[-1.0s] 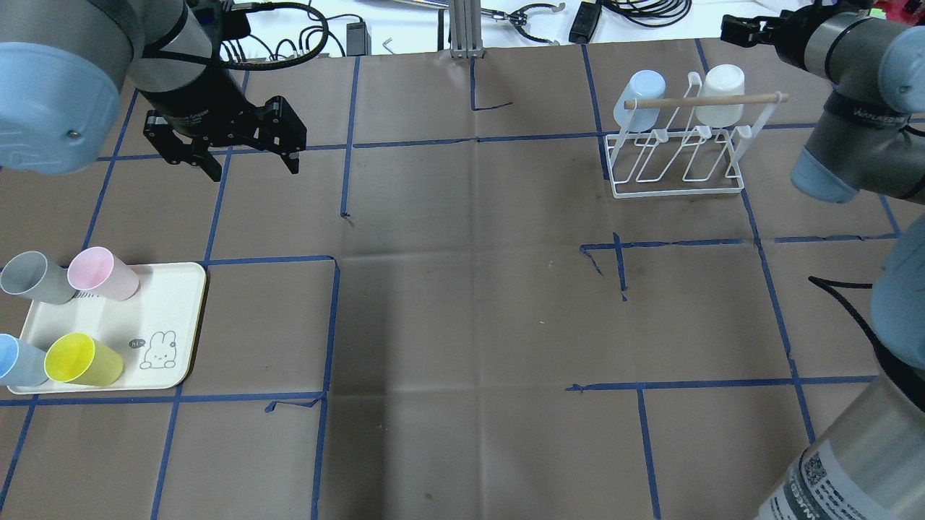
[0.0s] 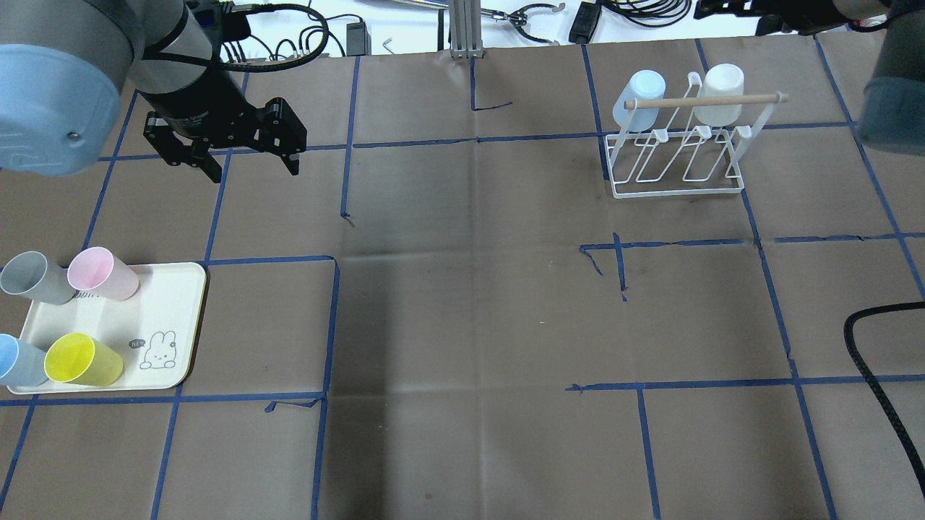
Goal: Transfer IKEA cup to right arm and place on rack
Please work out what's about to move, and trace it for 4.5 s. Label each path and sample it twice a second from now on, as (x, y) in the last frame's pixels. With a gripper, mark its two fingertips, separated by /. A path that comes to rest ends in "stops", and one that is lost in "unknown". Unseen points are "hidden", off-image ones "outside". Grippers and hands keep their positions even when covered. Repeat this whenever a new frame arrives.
robot's right gripper: (698, 13)/(755, 29) (687, 116)/(754, 126) (642, 183)/(717, 178) (640, 188)/(717, 183) (641, 193)/(719, 188) stops

